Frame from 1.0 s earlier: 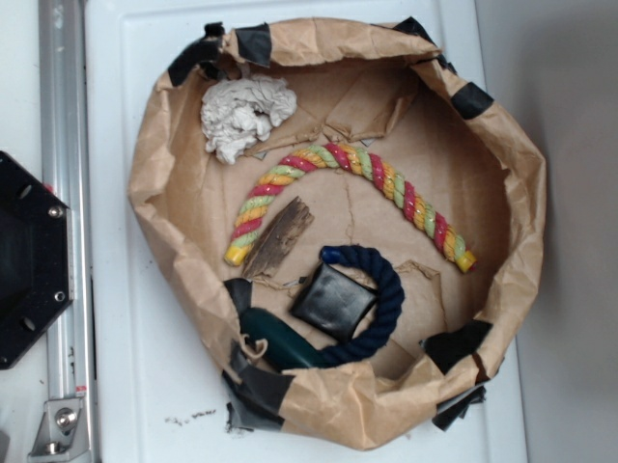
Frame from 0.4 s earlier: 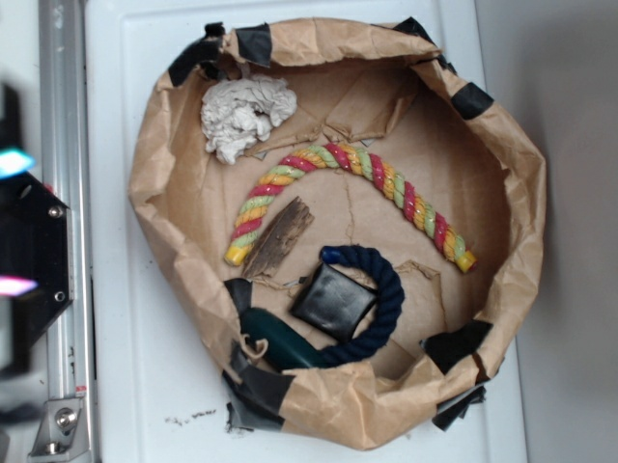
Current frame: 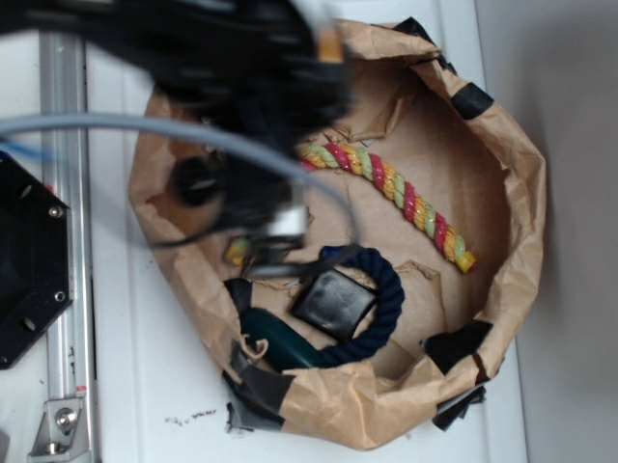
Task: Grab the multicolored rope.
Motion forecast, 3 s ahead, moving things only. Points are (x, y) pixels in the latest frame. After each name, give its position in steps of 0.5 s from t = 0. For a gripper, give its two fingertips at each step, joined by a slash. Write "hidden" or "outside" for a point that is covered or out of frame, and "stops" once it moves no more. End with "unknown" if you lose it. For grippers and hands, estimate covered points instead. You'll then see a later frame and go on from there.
multicolored rope: (351, 170) (351, 170) (351, 170) (351, 170) (351, 170) (355, 176) (359, 180)
black robot gripper: (249, 193)/(295, 159) (287, 221)/(343, 179) (353, 174)/(404, 135) (363, 207)/(412, 166) (377, 218)/(423, 176) (391, 208)/(434, 169) (404, 199)/(433, 172)

